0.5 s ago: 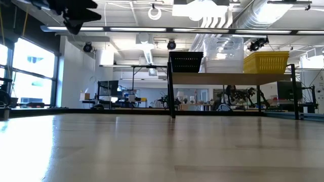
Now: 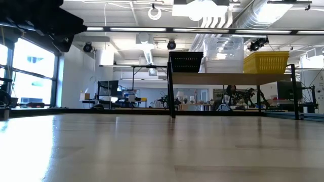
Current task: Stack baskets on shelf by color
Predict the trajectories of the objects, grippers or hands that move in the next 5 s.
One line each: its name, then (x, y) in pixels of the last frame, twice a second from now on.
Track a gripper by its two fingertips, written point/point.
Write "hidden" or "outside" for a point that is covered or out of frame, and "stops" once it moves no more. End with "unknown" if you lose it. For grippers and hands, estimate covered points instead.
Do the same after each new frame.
robot's left gripper: (90, 22)/(87, 15) (84, 26)/(84, 26) (86, 39)/(86, 39) (86, 53)/(86, 53) stops
robot's right gripper: outside outside outside (254, 5)/(254, 5) (253, 33)/(253, 33) (253, 52)/(253, 52) stops

